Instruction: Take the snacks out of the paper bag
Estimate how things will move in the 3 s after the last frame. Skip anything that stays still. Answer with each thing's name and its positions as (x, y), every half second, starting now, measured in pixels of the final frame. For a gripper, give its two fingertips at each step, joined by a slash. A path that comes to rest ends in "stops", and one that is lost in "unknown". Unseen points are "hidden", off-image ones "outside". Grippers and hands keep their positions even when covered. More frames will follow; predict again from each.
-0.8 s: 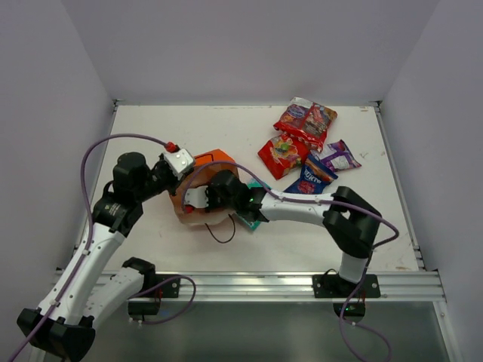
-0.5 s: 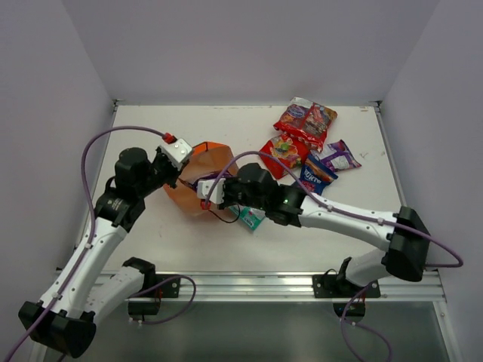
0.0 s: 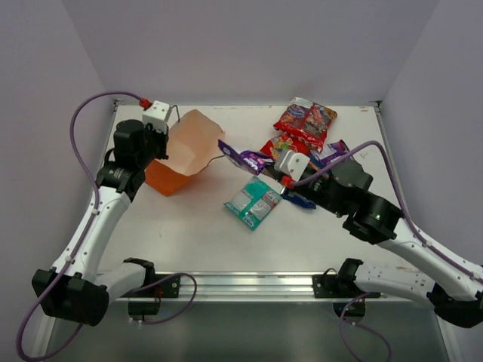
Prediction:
orange paper bag: (183, 152) (180, 142) (177, 139) stops
purple snack packet: (246, 158) (286, 212) (296, 231) (291, 233) stops
robot's left gripper: (167, 138)/(167, 138) (156, 126)/(156, 126) (153, 122)/(153, 122) (149, 122)/(151, 121) (124, 120)/(149, 111) (89, 115)/(125, 109) (52, 116)/(96, 108)
robot's right gripper: (263, 162)/(263, 162) (292, 210)/(292, 210) (281, 223)/(300, 217) (267, 198)/(292, 188) (269, 173)/(298, 162) (340, 104)/(375, 110) (432, 143)/(477, 151)

